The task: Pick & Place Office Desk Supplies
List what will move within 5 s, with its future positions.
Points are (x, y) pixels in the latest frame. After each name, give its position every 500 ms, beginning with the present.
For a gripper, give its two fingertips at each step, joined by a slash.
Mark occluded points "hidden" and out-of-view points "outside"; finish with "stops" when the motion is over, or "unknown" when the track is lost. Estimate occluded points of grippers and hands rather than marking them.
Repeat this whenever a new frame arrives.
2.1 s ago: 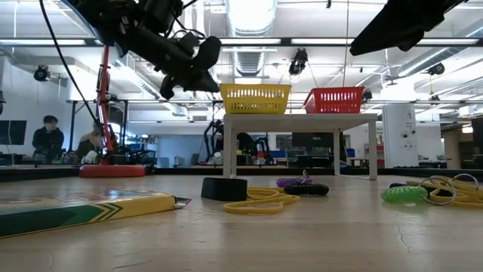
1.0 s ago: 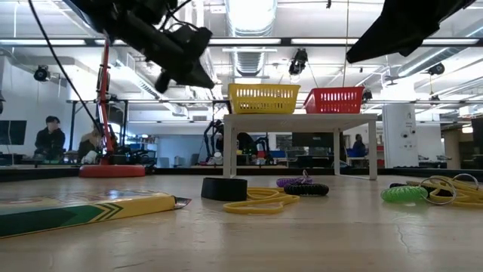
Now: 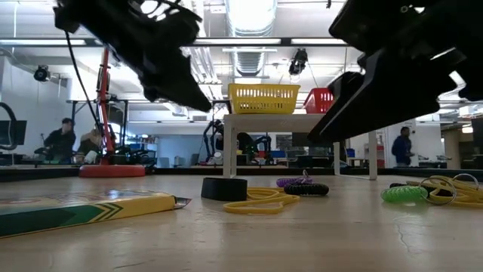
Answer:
black coil keychain: (306, 190) (308, 188) (310, 186) (316, 152) (327, 97) (333, 64) hidden hidden hidden hidden hidden
black tape roll: (224, 189) (224, 189) (224, 189) (224, 189) (224, 189) (224, 189) (224, 189) (224, 189) (224, 189) (208, 186) (203, 127)
robot's left gripper: (211, 109)/(212, 109) (235, 126)/(236, 126) (233, 129)/(234, 129) (233, 129)/(233, 129) (234, 128)/(234, 128) (234, 128)/(234, 128) (233, 129)/(233, 129) (231, 131)/(232, 130) (201, 132)/(197, 131) (217, 181)/(196, 185) (217, 186)/(213, 187)
robot's right gripper: (321, 141)/(310, 142) (322, 176)/(312, 173) (307, 203)/(299, 199) (312, 109)/(311, 109) (322, 25)/(323, 25) (324, 84)/(325, 84) (321, 100)/(324, 101) (314, 49)/(317, 55) (337, 31)/(331, 43) (334, 39)/(327, 53) (341, 34)/(333, 47)

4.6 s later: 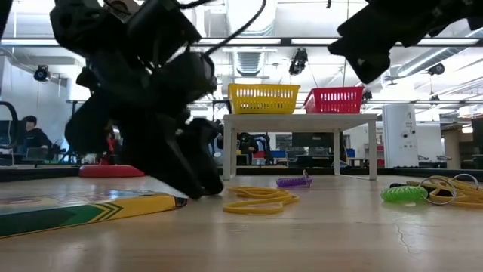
black tape roll: (204, 185) (203, 112) (227, 52) hidden hidden hidden hidden hidden hidden hidden hidden
green coil keychain: (409, 194) (409, 194) (409, 194) (409, 194) (409, 194) (409, 194) (409, 194) (409, 194) (409, 194) (410, 195) (370, 138)
robot's left gripper: (217, 191)/(197, 196) (216, 168)/(215, 168) (246, 26)/(246, 26) (264, 73)/(264, 73) (253, 102)/(257, 99) (236, 94)/(243, 88) (234, 64)/(238, 58) (229, 56)/(226, 48) (206, 102)/(205, 95) (210, 97)/(210, 89) (210, 97)/(210, 90)
robot's right gripper: (338, 35)/(331, 50) (333, 39)/(328, 51) (331, 77)/(329, 84) (315, 91)/(315, 98) (315, 85)/(315, 92) (313, 82)/(312, 87) (354, 63)/(350, 70) (428, 98)/(417, 106) (457, 195)/(420, 187) (413, 196)/(393, 186) (395, 173)/(394, 173)

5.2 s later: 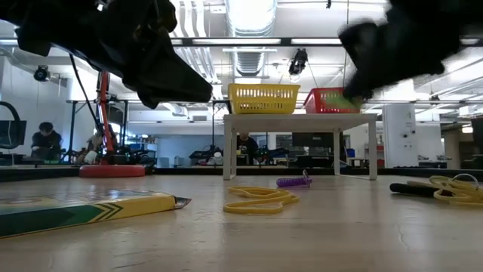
green coil keychain: (343, 100) (320, 51) hidden hidden hidden hidden hidden hidden hidden hidden hidden
yellow rubber band: (460, 187) (460, 187) (460, 187) (460, 187) (460, 187) (460, 187) (460, 187) (456, 175) (411, 101) (340, 27) (308, 46)
robot's left gripper: (210, 98)/(211, 91) (211, 99)/(213, 92) (211, 99)/(213, 93) (211, 100)/(213, 92) (211, 100)/(213, 93) (211, 100)/(213, 93) (212, 101)/(215, 94) (213, 101)/(215, 95) (220, 85)/(223, 76) (248, 4)/outside (277, 48)/(286, 23)
robot's right gripper: (342, 100)/(340, 100) (310, 49)/(310, 50) (334, 92)/(334, 92) (336, 92)/(339, 95) (330, 42)/(332, 50) (385, 32)/(379, 44) outside (476, 195)/(470, 193) (394, 69)/(394, 69) outside (281, 7)/(281, 7)

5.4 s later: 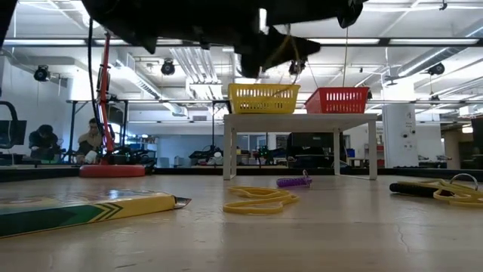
yellow rubber band: (281, 62) (280, 79) (264, 91) (260, 67) hidden hidden hidden hidden hidden hidden hidden
robot's left gripper: (320, 44)/(336, 10) (327, 58)/(332, 50) (299, 79)/(299, 79) (278, 39)/(278, 39) (253, 71)/(253, 71) (253, 95)/(255, 94) (243, 91)/(248, 89) (233, 78)/(238, 76) (230, 45)/(233, 43) (236, 49)/(235, 44) (224, 76)/(225, 68)
robot's right gripper: (280, 4)/(280, 4) (283, 4)/(283, 4) (329, 32)/(329, 33) (363, 61)/(362, 63) (357, 66)/(357, 67) (356, 65)/(356, 66) (352, 61)/(353, 62) (352, 62)/(353, 63) (365, 77)/(365, 79) (381, 117)/(380, 122) (298, 166)/(296, 164)

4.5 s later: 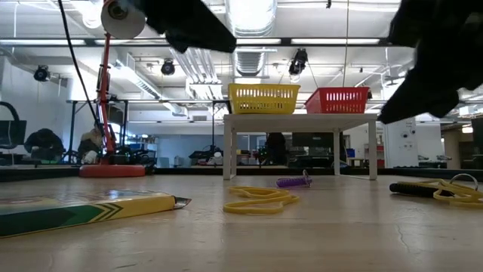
purple coil keychain: (294, 181) (294, 181) (300, 182) (302, 87) (311, 29) (335, 86) hidden hidden hidden hidden hidden
robot's left gripper: (236, 49)/(235, 44) (224, 76)/(225, 68) (224, 76)/(225, 69) (224, 76)/(224, 69) (224, 78)/(226, 71) (224, 78)/(226, 71) (224, 78)/(225, 71) (224, 78)/(226, 71) (225, 80)/(227, 73) stops
robot's right gripper: (381, 117)/(380, 122) (298, 166)/(296, 164) (301, 184)/(300, 182) (304, 132)/(303, 132) (303, 26)/(303, 27) (326, 85)/(327, 86) (323, 75)/(329, 80) (345, 24)/(343, 35) (386, 122)/(384, 128) (407, 189)/(403, 190) (432, 166)/(426, 170)

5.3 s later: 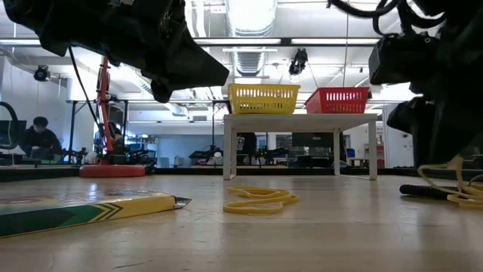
black coil keychain: (436, 192) (436, 192) (436, 192) (419, 170) (391, 134) (358, 91) (319, 36) hidden hidden hidden hidden
yellow rubber band: (452, 180) (458, 186) (465, 193) hidden hidden hidden hidden hidden hidden hidden hidden
robot's right gripper: (436, 164)/(422, 170) (441, 110)/(409, 134) (430, 169)/(414, 170) (432, 184)/(418, 183) (428, 196)/(423, 195) (329, 63)/(328, 63) (322, 45)/(323, 45) (330, 82)/(331, 82) (339, 96)/(341, 96) (334, 55)/(336, 60) (343, 101)/(342, 104)

